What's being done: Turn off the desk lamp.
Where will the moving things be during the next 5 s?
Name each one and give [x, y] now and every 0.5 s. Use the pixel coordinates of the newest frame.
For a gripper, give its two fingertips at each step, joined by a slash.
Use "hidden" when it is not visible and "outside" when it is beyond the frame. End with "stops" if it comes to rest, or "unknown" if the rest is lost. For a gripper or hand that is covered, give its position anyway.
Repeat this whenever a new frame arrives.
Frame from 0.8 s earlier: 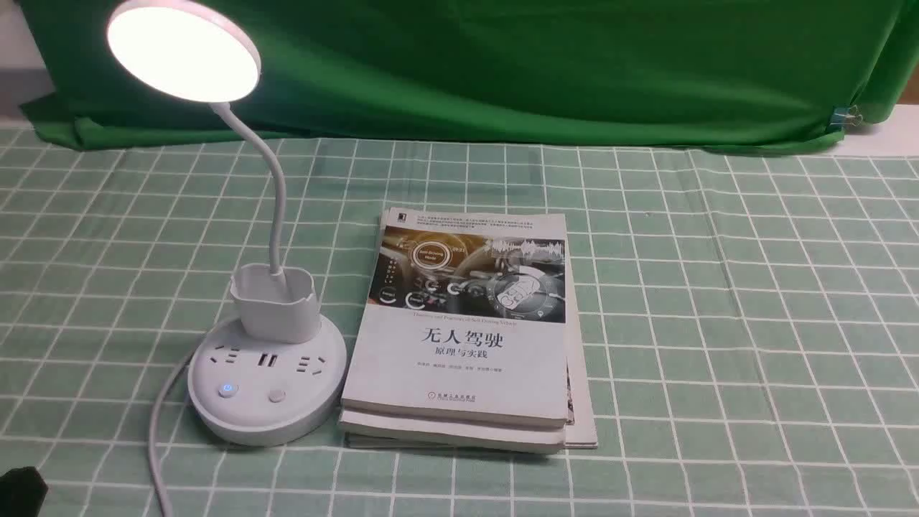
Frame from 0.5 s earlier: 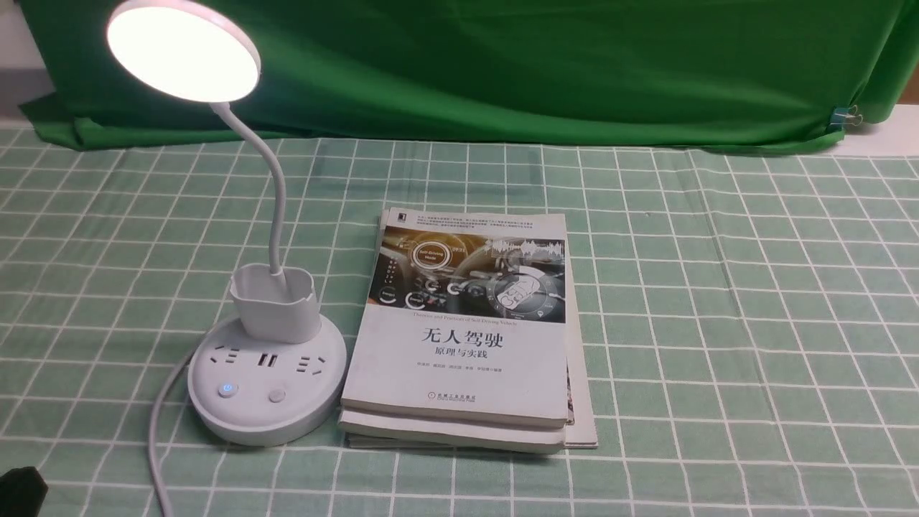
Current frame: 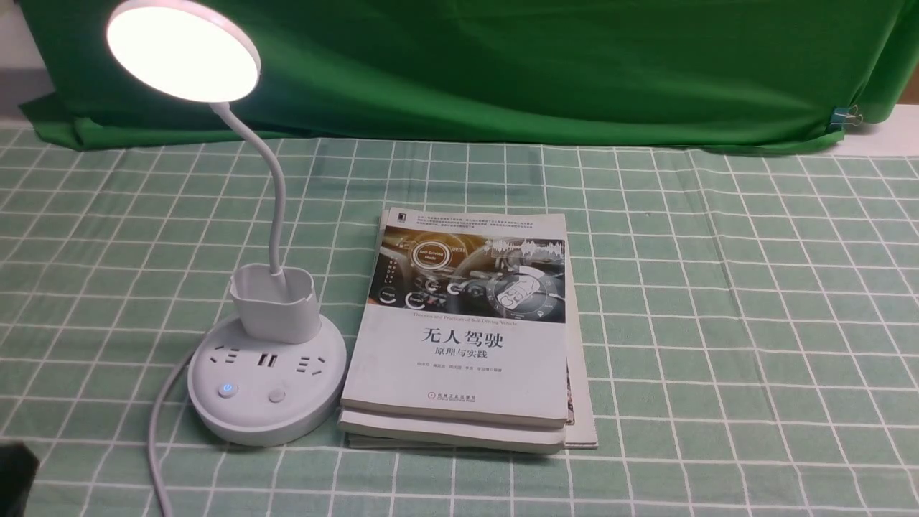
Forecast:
robot's left gripper: outside outside [96, 438]/[96, 438] [205, 440]/[205, 440] [265, 409]/[266, 409] [280, 397]/[281, 397] [282, 411]/[282, 411] [283, 382]/[283, 382] [288, 401]/[288, 401] [228, 404]/[228, 404] [122, 462]/[122, 462]

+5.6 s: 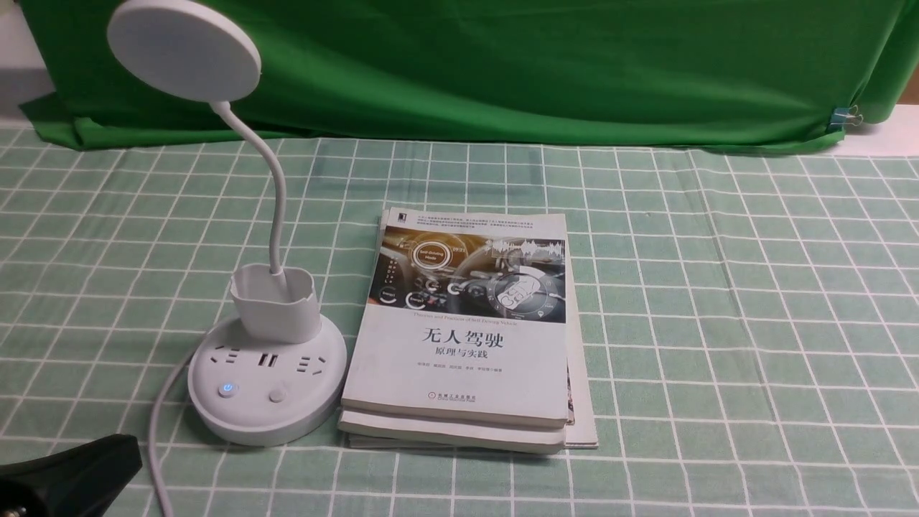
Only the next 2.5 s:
robot's left gripper: [118, 460]/[118, 461] [15, 455]/[15, 455] outside outside outside outside

